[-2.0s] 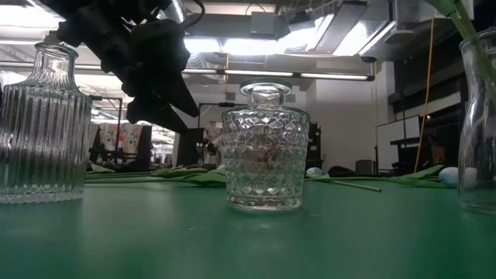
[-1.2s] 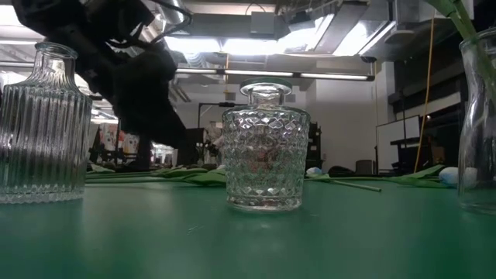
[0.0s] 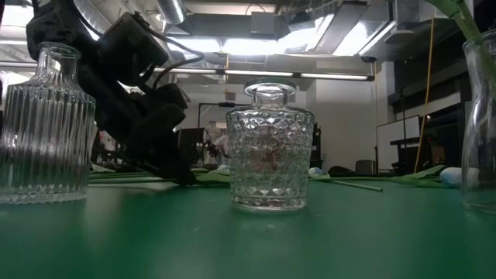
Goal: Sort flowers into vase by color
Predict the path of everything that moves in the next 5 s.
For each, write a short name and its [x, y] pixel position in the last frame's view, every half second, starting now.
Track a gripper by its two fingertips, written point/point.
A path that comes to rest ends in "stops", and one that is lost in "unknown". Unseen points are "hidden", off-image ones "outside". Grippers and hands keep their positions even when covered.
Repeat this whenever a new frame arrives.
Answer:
pink tulip: [197, 178] [195, 145] [183, 65] hidden hidden hidden hidden hidden hidden hidden hidden
blue tulip: [191, 173] [198, 164] [212, 136] [205, 156] [197, 179] stops
robot's left gripper: [185, 189]/[189, 189] [203, 145]/[203, 144] [209, 60]/[210, 58] outside outside outside outside outside outside outside outside

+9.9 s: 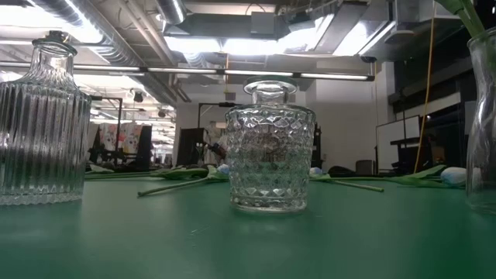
blue tulip: [197, 179] [197, 179] [197, 179] [197, 179] [197, 179] [197, 179] [197, 179] [194, 178] [219, 105] [209, 26] [208, 27]
robot's left gripper: outside outside outside [210, 14]/outside [201, 108]/[217, 106] [199, 146]/[217, 148] [198, 170]/[216, 171] [211, 176]/[212, 176] [239, 93]/[240, 92] outside outside

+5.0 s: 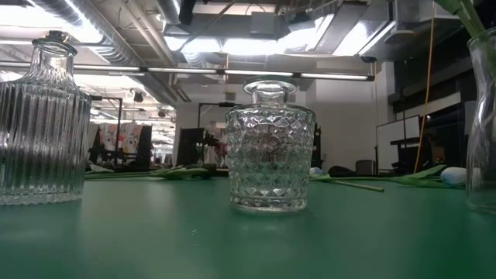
blue tulip: [208, 27] [208, 27] [208, 27] [213, 19] [219, 9] hidden hidden [236, 5] [240, 7] [247, 8] [249, 4]

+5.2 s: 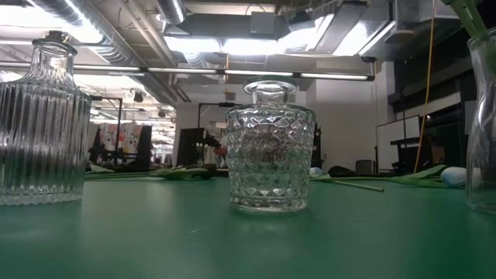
blue tulip: [250, 3] hidden hidden hidden [257, 19] [259, 34] [262, 37] [271, 44] [276, 55] [276, 69] [270, 83]

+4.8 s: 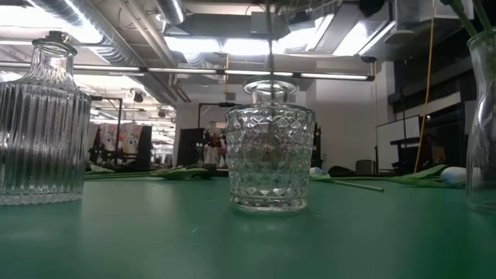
blue tulip: [271, 81] [268, 87] [265, 93] stops
robot's left gripper: outside outside outside outside outside outside outside outside [218, 1]/outside [218, 4]/outside [212, 17]/outside
robot's right gripper: outside outside outside/[258, 4] outside outside outside outside outside [376, 50]/[388, 52] [381, 105]/[391, 109] [373, 125]/[380, 129]

